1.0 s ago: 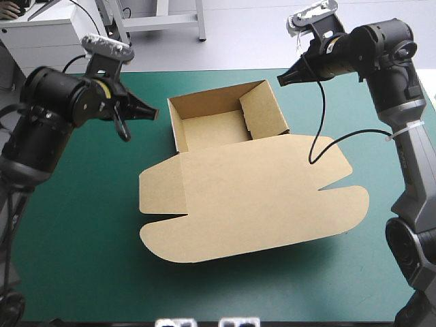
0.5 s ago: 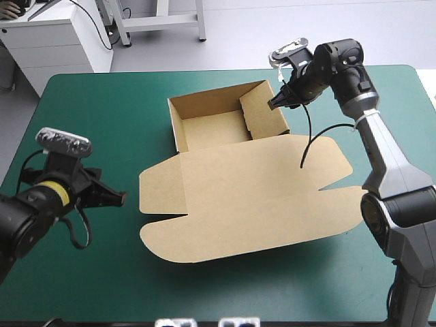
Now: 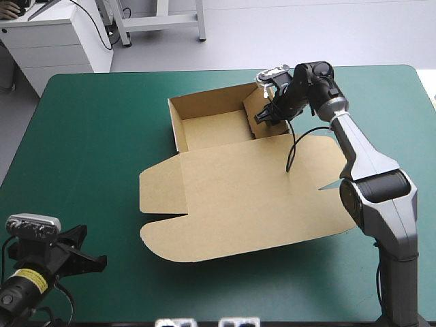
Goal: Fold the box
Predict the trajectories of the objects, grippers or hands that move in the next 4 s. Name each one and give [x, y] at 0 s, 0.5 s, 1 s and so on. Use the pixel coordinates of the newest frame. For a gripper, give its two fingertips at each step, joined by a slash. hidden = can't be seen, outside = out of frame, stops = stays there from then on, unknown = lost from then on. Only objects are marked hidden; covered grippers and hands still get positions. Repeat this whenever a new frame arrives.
brown cardboard box: [249, 177] [263, 179] [321, 157] [350, 159] [351, 180] [353, 188] stops
left gripper: [106, 261]/[84, 227] [97, 277]/[77, 240] [98, 279]/[79, 243] stops
right gripper: [256, 120]/[277, 112] [259, 123]/[275, 116] [328, 108]/[343, 102] [369, 108]/[384, 102] [373, 107]/[388, 100] [387, 81]/[406, 71] [400, 69]/[429, 54] [388, 153]/[417, 127] [362, 258]/[390, 210]

